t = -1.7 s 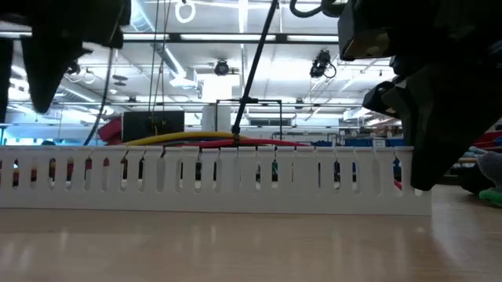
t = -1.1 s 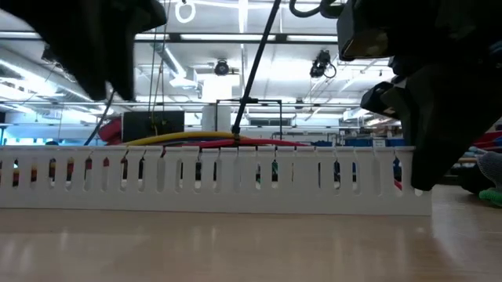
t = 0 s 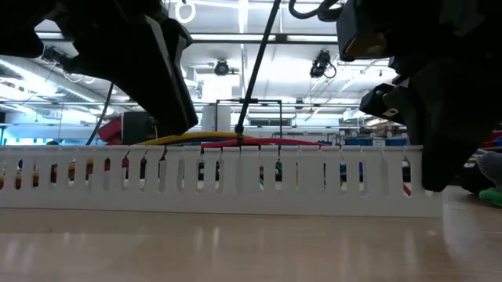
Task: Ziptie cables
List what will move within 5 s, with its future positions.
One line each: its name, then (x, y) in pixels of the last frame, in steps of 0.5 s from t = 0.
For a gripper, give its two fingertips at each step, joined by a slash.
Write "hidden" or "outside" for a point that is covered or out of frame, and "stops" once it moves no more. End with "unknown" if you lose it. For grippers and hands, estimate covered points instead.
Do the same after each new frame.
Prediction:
white slotted cable duct: (219, 179) (218, 180) (217, 180) (217, 180) (217, 180) (217, 180) (217, 180) (217, 180) (216, 180) (214, 180) (206, 180)
multicoloured cable bundle: (212, 155) (215, 156) (217, 156) (220, 157) (220, 157) (220, 157) (220, 157) (220, 157) (218, 156) (212, 143) (213, 131)
black zip tie: (254, 72) (243, 72) (233, 72) (224, 72) (224, 72) (224, 72) (225, 72) (227, 72) (224, 72) (220, 65) (213, 58)
black zip tie: (111, 85) (109, 86) (107, 87) (106, 88) (106, 88) (106, 88) (106, 88) (106, 88) (107, 88) (102, 88) (98, 88)
robot's left gripper: (193, 123)/(184, 129) (188, 133)/(187, 133) (184, 144)/(184, 144) (181, 145)/(181, 145) (178, 147)/(178, 147) (180, 146)/(180, 146) stops
robot's right gripper: (444, 201)/(443, 201) (451, 198)/(443, 198) (417, 88)/(399, 96) (343, 121)/(331, 122) (282, 122)/(276, 115) (271, 89)/(266, 87) (309, 84)/(296, 93) (308, 133)/(287, 133) (288, 162)/(268, 159) (290, 195)/(281, 192) (288, 144)/(288, 144)

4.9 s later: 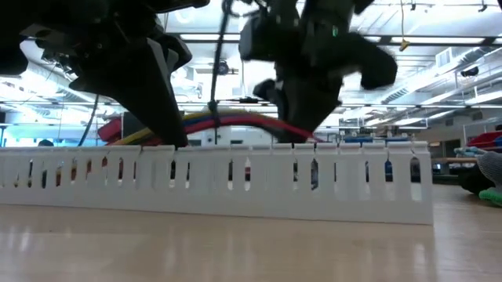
white slotted cable duct: (212, 180) (184, 180) (157, 179) (129, 179) (202, 180) (275, 182) (293, 182) (254, 183) (248, 188) (243, 188) (243, 188)
multicoloured cable bundle: (208, 133) (231, 123) (255, 112) (278, 102) (277, 98) (275, 94) (329, 92) (329, 91) (325, 93) stops
black zip tie: (217, 59) (201, 56) (185, 52) (169, 49) (180, 51) (192, 53) (236, 61) (216, 63) (188, 52) (190, 49) (201, 45)
robot's left gripper: (183, 144)/(183, 144) (186, 143)/(186, 143) (170, 102)/(170, 102) (18, 131)/(18, 131) (8, 202)/(8, 202) (190, 181)/(190, 181) (245, 171)/(245, 171) (193, 133)/(193, 133) (222, 120)/(207, 132) (242, 122)/(220, 141) (257, 146)/(231, 165)
robot's right gripper: (284, 155)/(283, 155) (328, 104)/(327, 104) (325, 115)/(324, 116) (320, 115)/(319, 115) (320, 115)/(320, 115) (363, 110)/(363, 111) (446, 83)/(445, 83) (452, 77)/(452, 77) (457, 72)/(456, 73) (468, 67)/(467, 68) (479, 62)/(478, 64)

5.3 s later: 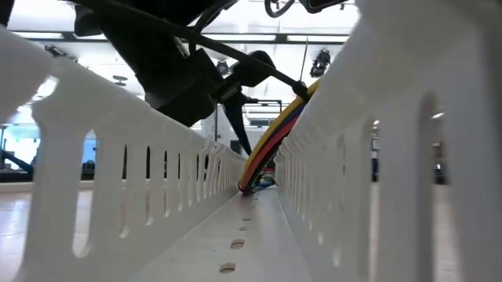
white slotted cable duct: (243, 188) (278, 171) (305, 153) (283, 162) (257, 161) (249, 152) (251, 160) (251, 175) (243, 175) (234, 175) (224, 175)
multicoloured cable bundle: (322, 96) (319, 82) (310, 68) (299, 72) (295, 79) (297, 83) (302, 102) (302, 132) (281, 139) (260, 146) (237, 152)
black zip tie: (208, 43) (210, 42) (224, 33) (256, 26) (283, 29) (309, 49) (349, 90) (400, 136) (385, 156) (369, 176) (353, 192)
black zip tie: hidden hidden hidden (137, 118) (123, 103) (109, 94) hidden hidden hidden hidden hidden
robot's left gripper: (251, 159)/(227, 174) (230, 163)/(228, 164) (179, 154)/(179, 154) (125, 166)/(125, 166) (74, 154)/(74, 154) (83, 134)/(83, 134) (78, 120)/(78, 120) (79, 139)/(79, 139) (89, 139)/(89, 139) (72, 145)/(72, 145) (40, 150)/(40, 150)
robot's right gripper: (479, 63)/(478, 64) (476, 60)/(474, 61) (461, 62)/(460, 63) (437, 58)/(436, 60) (411, 75)/(411, 75) (434, 54)/(434, 55) (445, 72)/(445, 73) (447, 121)/(446, 121) (437, 124)/(419, 136) (417, 97)/(383, 119) (417, 86)/(390, 95)

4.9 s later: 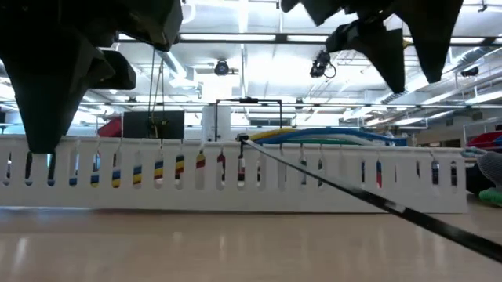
white slotted cable duct: (227, 175) (208, 174) (188, 173) (184, 172) (185, 172) (187, 172) (186, 172) (183, 172) (196, 173) (210, 174) (218, 173)
multicoloured cable bundle: (243, 152) (215, 152) (186, 153) (180, 153) (180, 153) (181, 153) (182, 153) (182, 153) (191, 149) (200, 146) (206, 149)
black zip tie: (357, 192) (339, 194) (321, 196) (315, 198) (314, 198) (316, 195) (319, 196) (322, 199) (328, 170) (335, 140) (313, 120)
robot's left gripper: (47, 148)/(47, 148) outside outside outside outside outside outside outside outside outside outside
robot's right gripper: (431, 84)/(400, 94) (335, 127)/(317, 130) (334, 53)/(318, 62) (269, 81)/(255, 92) (251, 109)/(235, 123) (263, 141)/(247, 155) (278, 161)/(267, 171) (268, 142)/(267, 142) (301, 134)/(301, 134) (303, 112)/(303, 112) (325, 128)/(325, 128)

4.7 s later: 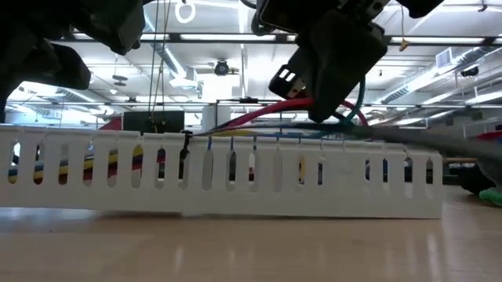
white slotted cable duct: (216, 174) (219, 172) (222, 170) (221, 168) (216, 168) (210, 168) (192, 169) (193, 169) (206, 170) (206, 170) (218, 172)
multicoloured cable bundle: (204, 145) (207, 152) (210, 160) (210, 165) (205, 167) (200, 168) (188, 168) (188, 168) (204, 171) (204, 171) (220, 173)
black zip tie: (337, 128) (297, 114) (258, 99) (233, 87) (230, 78) (227, 69) (223, 67) (222, 67) (234, 69) stops
robot's left gripper: outside outside outside (4, 128)/(4, 128) (11, 130)/(11, 130) (15, 132)/(15, 132) outside outside (31, 136)/(31, 136) stops
robot's right gripper: (316, 119)/(316, 119) (323, 134)/(323, 134) (334, 131)/(334, 131) (346, 189)/(345, 189) (372, 200)/(353, 204) (338, 134)/(320, 139) (316, 129)/(307, 126) (302, 99)/(300, 109) (288, 114)/(288, 125) (285, 111)/(285, 113) (328, 132)/(328, 132)

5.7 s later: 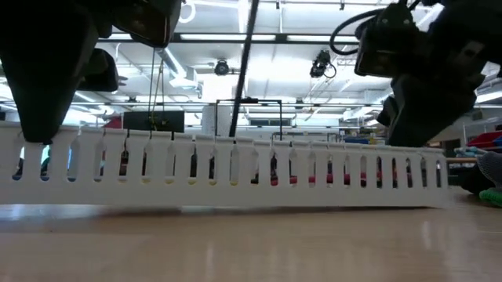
white slotted cable duct: (220, 171) (217, 171) (210, 172) (210, 179) stops
black zip tie: (243, 69) (259, 69) (264, 70) (271, 75) (272, 75) (273, 75) (278, 76) (286, 76) (295, 77) (300, 77) (304, 77)
black zip tie: hidden (52, 98) (61, 96) (80, 89) (84, 81) (88, 78) (100, 78) (114, 78) (129, 78) (133, 78) (136, 78)
robot's left gripper: (37, 136)/(37, 136) (37, 136)/(37, 136) (40, 137)/(40, 137) (70, 140)/(59, 135) (138, 69)/(127, 57) (31, 14)/(12, 8) outside (3, 157)/outside (53, 169)/(47, 176) (58, 169)/(53, 176) (65, 169)/(61, 176)
robot's right gripper: (386, 167)/(386, 167) (399, 174)/(394, 177) (356, 61)/(344, 78) (367, 10)/(354, 32) (375, 24)/(361, 42) outside/(308, 15) (204, 30)/(199, 53) (109, 67)/(108, 92) (104, 76)/(107, 97) (119, 103)/(122, 119) (117, 107)/(120, 117)

